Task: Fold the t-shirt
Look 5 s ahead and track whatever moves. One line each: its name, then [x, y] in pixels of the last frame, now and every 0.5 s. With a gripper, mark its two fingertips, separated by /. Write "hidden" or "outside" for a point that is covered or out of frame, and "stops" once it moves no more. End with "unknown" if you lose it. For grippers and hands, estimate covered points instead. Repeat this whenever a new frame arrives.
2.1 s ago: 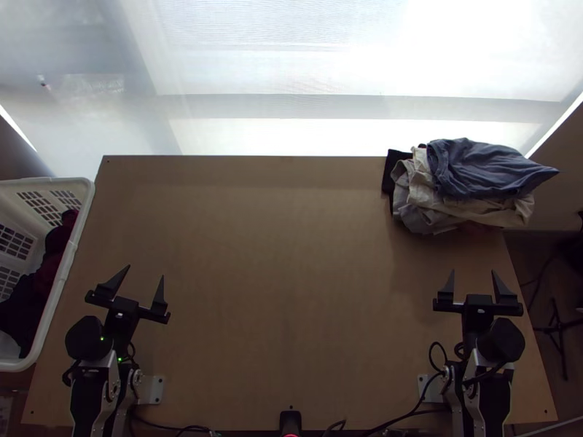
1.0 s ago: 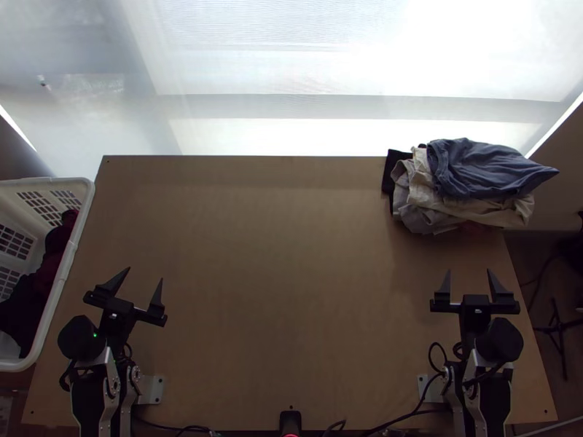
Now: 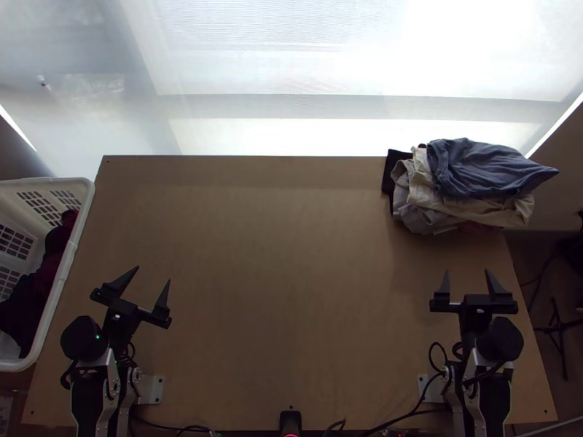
maroon t-shirt: [53, 257] [53, 257] [53, 257] [53, 257] [53, 257] [53, 257] [53, 257] [40, 242] [80, 195] [226, 230] [270, 264]
robot's left gripper: [143, 268]/[175, 283] [82, 236]/[125, 244] [13, 232]/[52, 225] [5, 262]/[33, 252] [22, 274]/[46, 267] [37, 283]/[56, 279] [54, 288]/[54, 288] [9, 234]/[9, 234] [47, 109]/[47, 109] [254, 162]/[254, 162] [371, 244]/[375, 253]
robot's right gripper: [444, 269]/[485, 268] [462, 242]/[509, 238] [474, 191]/[526, 179] [444, 182]/[490, 166] [407, 184]/[448, 164] [403, 189]/[444, 168] [404, 189]/[445, 169] [405, 189]/[446, 168] [415, 194]/[458, 174] [455, 218]/[502, 204] [486, 236]/[537, 231]

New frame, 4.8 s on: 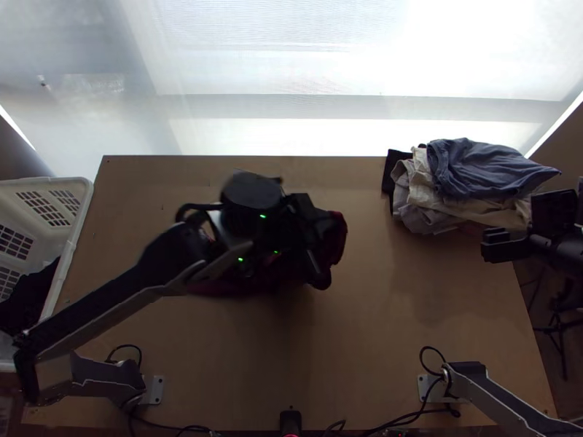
maroon t-shirt: [264, 255] [279, 277] [279, 277] [279, 277] [279, 277] [279, 277] [279, 277] [279, 277] [279, 277] [282, 279] [295, 280]
robot's left gripper: [341, 219]/[341, 219] [373, 244]/[388, 284] [243, 219]/[260, 251] [176, 239]/[196, 265] [155, 241]/[179, 263] [140, 245]/[167, 265] [132, 246]/[161, 266] [133, 248]/[161, 267] [133, 249]/[161, 268] [130, 249]/[158, 267] [146, 246]/[172, 267]
robot's right gripper: [478, 232]/[527, 223] [485, 243]/[535, 239] [431, 268]/[469, 256] [364, 288]/[390, 265] [307, 319]/[322, 287] [281, 323]/[292, 288] [258, 314]/[269, 281] [251, 313]/[261, 284] [262, 301]/[268, 284] [263, 292]/[263, 291] [277, 263]/[277, 263]

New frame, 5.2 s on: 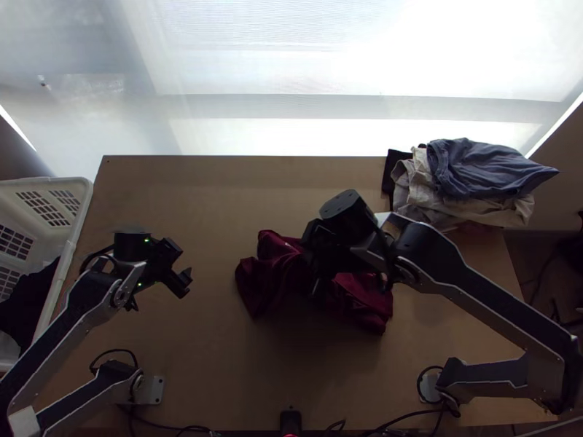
maroon t-shirt: [314, 280] [353, 254] [422, 187] [424, 195] [351, 220] [273, 227] [267, 228] [343, 262] [359, 269] [363, 271] [343, 276]
robot's left gripper: [171, 247]/[192, 271] [216, 225]/[234, 251] [232, 227]/[250, 253] [219, 224]/[240, 249] [140, 209]/[173, 228] [109, 224]/[146, 239] [113, 225]/[150, 239] [183, 221]/[211, 243] [257, 265]/[271, 295] [249, 269]/[260, 299] [250, 273]/[251, 274]
robot's right gripper: [299, 258]/[299, 258] [357, 205]/[357, 205] [492, 77]/[492, 77] [496, 86]/[496, 86] [338, 144]/[338, 144] [235, 119]/[235, 119] [315, 119]/[315, 119] [423, 214]/[423, 214] [466, 239]/[466, 239] [474, 239]/[474, 239] [447, 258]/[447, 258]

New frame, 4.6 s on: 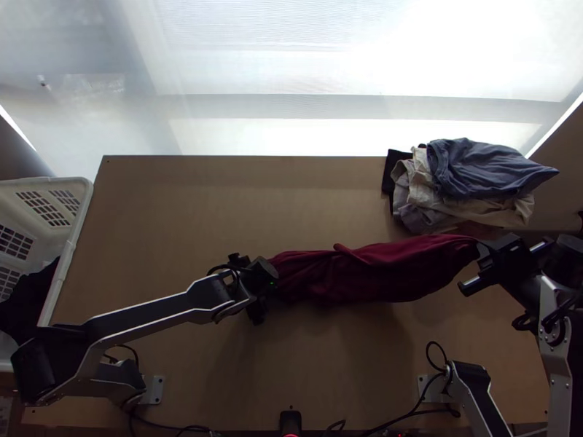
maroon t-shirt: [364, 271] [337, 277] [311, 282] [297, 277] [308, 263] stops
robot's left gripper: [251, 270]/[261, 297] [243, 267]/[243, 267] [179, 252]/[180, 252] [128, 226]/[129, 226] [187, 209]/[187, 209] [201, 196]/[224, 212] [176, 212]/[198, 235] [162, 230]/[182, 256] [161, 236]/[182, 261] [163, 234]/[185, 259] [167, 230]/[188, 255]
robot's right gripper: [472, 241]/[472, 241] [444, 262]/[444, 262] [437, 286]/[437, 286] [445, 269]/[445, 269] [437, 239]/[437, 239] [413, 237]/[435, 233] [404, 274]/[434, 261] [377, 327]/[395, 301] [352, 343]/[361, 310] [337, 334]/[345, 307] [342, 332]/[345, 318]

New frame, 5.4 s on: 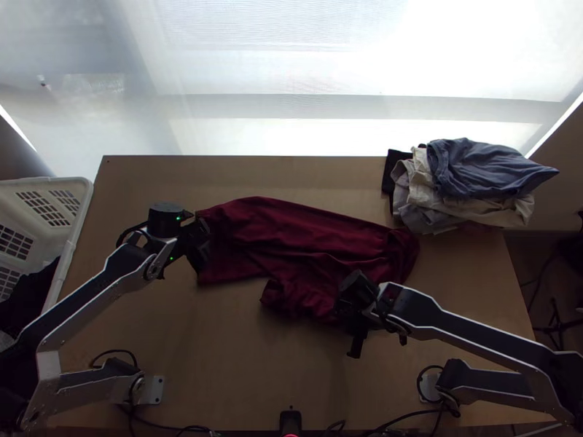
maroon t-shirt: [308, 259] [308, 259] [306, 258] [304, 258] [285, 262] [282, 262] [281, 262] [281, 262] [277, 261] [258, 260] [260, 271]
robot's left gripper: [195, 216]/[210, 244] [217, 204]/[221, 232] [215, 206]/[216, 220] [194, 192]/[194, 192] [144, 206]/[144, 206] [137, 206]/[137, 206] [135, 206]/[135, 206] [136, 205]/[136, 205] [135, 206]/[135, 206] [120, 198]/[120, 198] [104, 189]/[104, 189]
robot's right gripper: [340, 325]/[341, 320] [341, 322]/[342, 318] [341, 321]/[342, 316] [348, 304]/[350, 300] [364, 321]/[374, 299] [339, 351]/[348, 315] [337, 346]/[342, 312] [336, 328]/[338, 312] [332, 320]/[332, 320] [349, 288]/[349, 287] [423, 237]/[423, 236]

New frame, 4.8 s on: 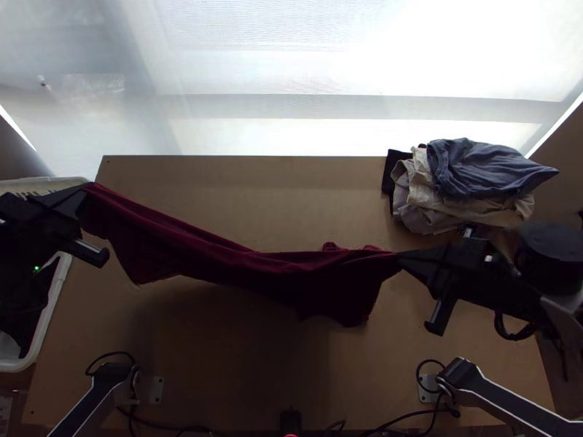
maroon t-shirt: [242, 263] [287, 282] [296, 323] [276, 273] [263, 247] [265, 244] [267, 240] [269, 241] [270, 246] [271, 252] [271, 252]
robot's left gripper: [99, 183]/[99, 183] [93, 216]/[93, 216] outside [103, 168]/[103, 168] [168, 164]/[168, 164] [181, 140]/[181, 140] [196, 167]/[196, 167] [184, 195]/[184, 195] [170, 216]/[170, 216] [179, 223]/[187, 232] [148, 213]/[167, 231]
robot's right gripper: [386, 259]/[387, 258] [498, 235]/[499, 235] outside [466, 142]/[466, 142] [353, 142]/[353, 141] [365, 122]/[365, 122] [361, 151]/[361, 151] [372, 174]/[372, 174] [375, 207]/[376, 207] [358, 229]/[367, 224] [361, 237]/[384, 224]

